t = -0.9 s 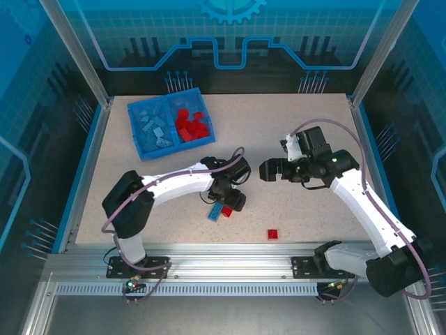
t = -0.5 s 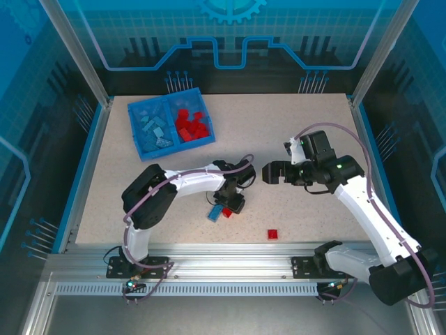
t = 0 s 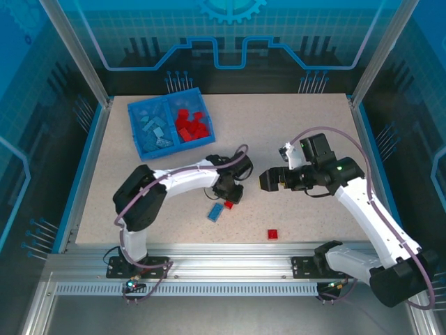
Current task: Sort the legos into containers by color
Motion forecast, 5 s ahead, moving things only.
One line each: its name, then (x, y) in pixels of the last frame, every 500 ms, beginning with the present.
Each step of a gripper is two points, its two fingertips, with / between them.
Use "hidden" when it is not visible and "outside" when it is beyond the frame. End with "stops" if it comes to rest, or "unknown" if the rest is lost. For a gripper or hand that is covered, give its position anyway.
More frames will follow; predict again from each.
red lego brick: (229, 204) (205, 147) (190, 114) (188, 116) hidden hidden (187, 116) stops
red lego brick: (272, 234) (272, 234) (272, 234) (272, 234) (270, 232) (265, 226) (261, 222) hidden hidden hidden (185, 123)
robot's left gripper: (230, 197)/(235, 199) (196, 109)/(201, 108) (183, 109)/(190, 107) (188, 103)/(200, 99) (211, 140)/(230, 151) (202, 166)/(215, 186) (197, 161)/(211, 184) (173, 165)/(193, 186) (161, 175)/(185, 185) (164, 177)/(188, 187) (185, 190)/(204, 196)
robot's right gripper: (260, 183)/(280, 183) (261, 176)/(281, 177) (268, 173)/(290, 175) (272, 199)/(295, 203) (265, 231)/(289, 233) (265, 235)/(276, 234) (247, 206)/(254, 205) (198, 144)/(205, 143) (191, 129)/(197, 130) (185, 126)/(197, 127) (211, 124)/(231, 124)

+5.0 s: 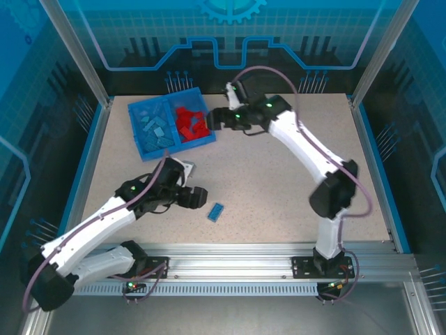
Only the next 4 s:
blue lego brick: (215, 212) (215, 213) (215, 213) hidden (159, 127) (160, 129) hidden (163, 131) (163, 131)
robot's left gripper: (184, 190)/(204, 195) (208, 202)/(227, 210) (209, 210)/(220, 214) (213, 186)/(221, 187) (160, 126)/(167, 122) (152, 126)/(160, 121) (150, 125)/(163, 118) (144, 168)/(169, 167) (147, 158)/(171, 159)
robot's right gripper: (210, 124)/(229, 124) (259, 160)/(283, 162) (269, 162)/(293, 166) (271, 161)/(295, 165) (272, 160)/(295, 164) (277, 158)/(301, 164) (281, 155)/(306, 159) (298, 167)/(322, 168) (289, 164)/(312, 162)

